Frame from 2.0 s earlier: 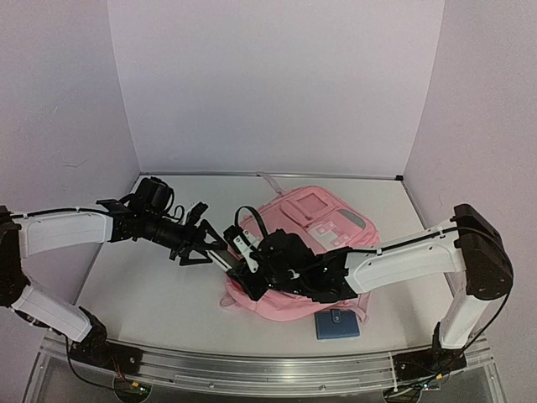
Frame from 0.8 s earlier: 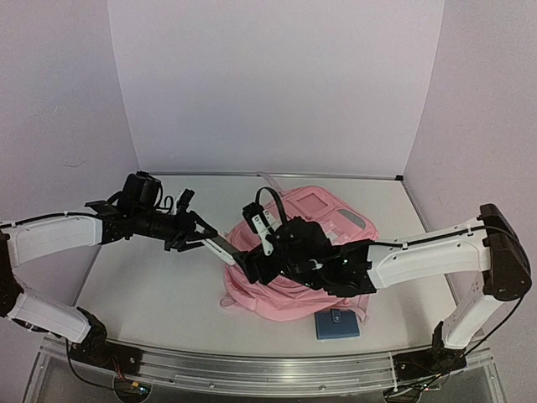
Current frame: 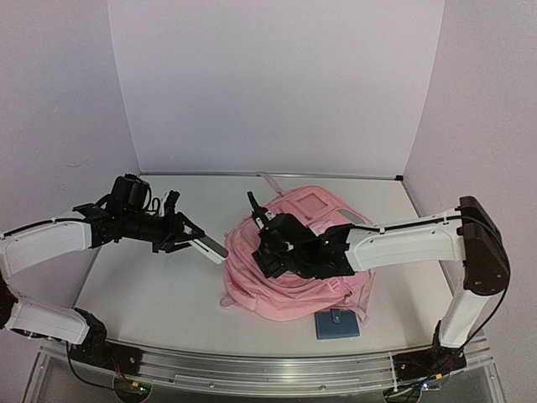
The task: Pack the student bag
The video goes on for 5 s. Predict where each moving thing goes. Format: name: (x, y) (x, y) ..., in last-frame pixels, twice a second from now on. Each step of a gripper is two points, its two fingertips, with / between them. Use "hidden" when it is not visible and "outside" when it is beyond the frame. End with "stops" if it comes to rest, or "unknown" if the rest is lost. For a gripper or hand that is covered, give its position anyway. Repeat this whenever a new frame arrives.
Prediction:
white and grey rectangular case: (209, 249) (212, 250) (231, 250) (255, 240) (263, 241) (267, 241) (270, 242) (274, 243) hidden hidden hidden
left gripper: (193, 243)/(206, 235) (196, 245)/(209, 237) (215, 245)/(227, 236) (239, 236)/(252, 226) (247, 239)/(264, 227) (249, 236)/(263, 228) (256, 239)/(260, 237) (264, 243)/(267, 240) (271, 243)/(274, 238) (261, 243)/(265, 237) (236, 243)/(244, 236)
right gripper: (253, 256)/(265, 274) (253, 254)/(266, 264) (271, 256)/(275, 254) (278, 251)/(282, 249) (278, 250)/(283, 249) (279, 250)/(283, 249) (279, 250)/(283, 249) (278, 250)/(283, 248) (278, 250)/(282, 248) (283, 247)/(288, 249) (294, 242)/(300, 250)

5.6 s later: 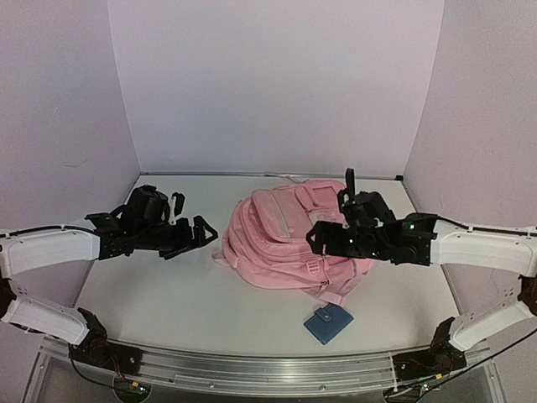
blue wallet: (328, 322) (328, 322) (328, 322) (326, 323) (319, 322) (299, 276) (280, 251) (271, 254) (271, 249) (225, 222) (201, 217)
left gripper: (207, 243)/(218, 235) (207, 245)/(218, 238) (206, 247)/(217, 240) (206, 247)/(217, 240) (206, 243)/(216, 238) (232, 252)/(237, 247) (252, 250)/(255, 244) (269, 253)/(266, 248) (271, 251)/(268, 246) (227, 224)/(224, 221) (203, 218)/(200, 216)
right gripper: (306, 237)/(315, 252) (325, 280)/(335, 289) (340, 318)/(351, 321) (336, 317)/(341, 319) (333, 314)/(336, 317) (313, 263)/(315, 267) (296, 241)/(297, 244) (286, 243)/(288, 246) (283, 238)/(286, 242) (273, 218)/(282, 229) (263, 221)/(272, 231)

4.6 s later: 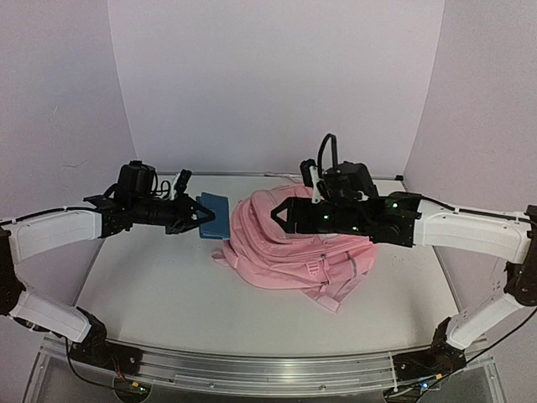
pink backpack: (300, 238) (300, 238) (300, 238) (300, 239) (300, 243) (298, 247) stops
blue wallet: (213, 216) (199, 218) (189, 223) (191, 226) (226, 225) (248, 218) hidden hidden hidden hidden hidden
left gripper: (216, 217)/(212, 215) (201, 219)/(198, 217) (191, 223)/(188, 221) (194, 227)/(190, 224) (228, 225)/(225, 223) (250, 219)/(248, 216) (255, 221)/(255, 215) (259, 223)/(262, 214) (263, 225)/(267, 215) (264, 226)/(267, 218) (265, 228)/(267, 221)
right gripper: (271, 213)/(281, 226) (261, 223)/(270, 232) (254, 233)/(262, 239) (253, 236)/(260, 238) (266, 222)/(271, 223) (267, 226)/(272, 227) (267, 230)/(272, 231) (266, 234)/(271, 235) (265, 237)/(270, 238) stops

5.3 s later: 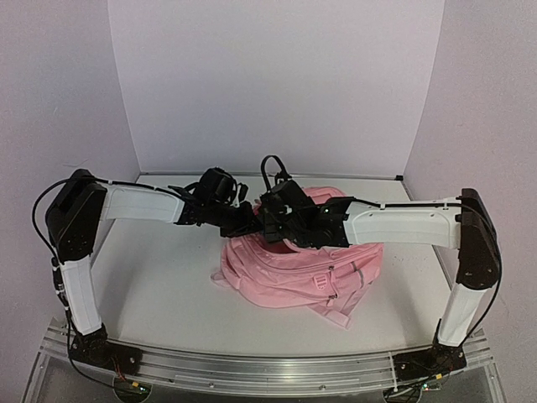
pink backpack: (301, 249) (300, 250) (296, 253) (296, 253) (296, 253) (290, 251) (285, 249) (279, 248) stops
left gripper: (265, 228)/(268, 223) (240, 221)/(245, 216) (213, 213)/(224, 208) (239, 213)/(250, 210) (251, 225)/(255, 222) (249, 236)/(255, 231) (248, 246)/(254, 241) (245, 256)/(253, 250) (224, 251)/(231, 246) (226, 262)/(232, 258) (229, 270)/(234, 266)
right gripper: (267, 240)/(272, 241) (251, 245)/(258, 251) (224, 252)/(234, 270) (303, 225)/(307, 239) (352, 241)/(358, 251) (336, 231)/(341, 241) (320, 220)/(324, 232) (306, 212)/(309, 224) (316, 238)/(327, 247) (315, 248)/(323, 255) (312, 252)/(318, 256)

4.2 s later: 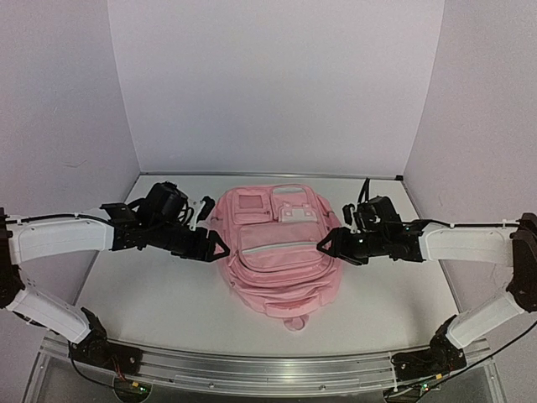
left gripper: (224, 256)/(231, 252) (227, 265)/(233, 261) (231, 269)/(235, 265) (231, 265)/(235, 262) (236, 268)/(239, 265) (248, 276)/(251, 273) (260, 283)/(264, 280) (261, 277)/(266, 274) (248, 257)/(257, 252) (242, 251)/(253, 244) (242, 255)/(253, 249)
right gripper: (316, 246)/(327, 254) (314, 250)/(321, 255) (313, 253)/(317, 256) (312, 253)/(315, 257) (312, 251)/(315, 254) (314, 247)/(317, 250) (316, 243)/(319, 246) (302, 251)/(307, 258) (270, 273)/(278, 288) (254, 284)/(262, 302) (249, 284)/(256, 299)

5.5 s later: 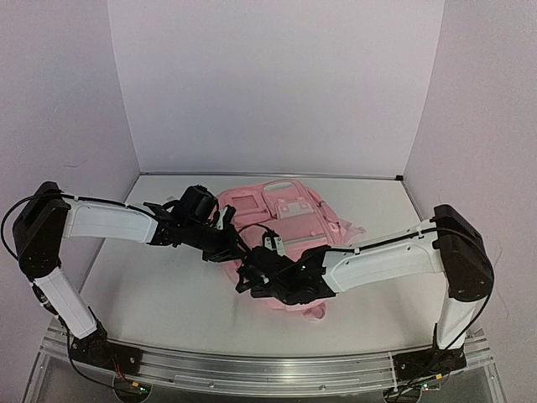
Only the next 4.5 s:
pink backpack: (282, 243) (281, 243) (282, 242) (284, 242) (286, 242) (286, 241) (280, 238) (267, 235) (259, 234) (258, 234)
left gripper: (243, 258)/(253, 253) (241, 257)/(251, 253) (240, 254)/(248, 250) (243, 250)/(249, 245) (250, 250)/(258, 245) (253, 250)/(257, 247) (245, 244)/(247, 240) (228, 229)/(235, 225) (239, 234)/(250, 229) (271, 257)/(283, 251)
right gripper: (245, 284)/(253, 295) (244, 283)/(253, 294) (248, 283)/(255, 295) (254, 287)/(260, 296) (258, 291)/(263, 297) (269, 290)/(272, 295) (289, 278)/(291, 282) (296, 264)/(299, 268) stops

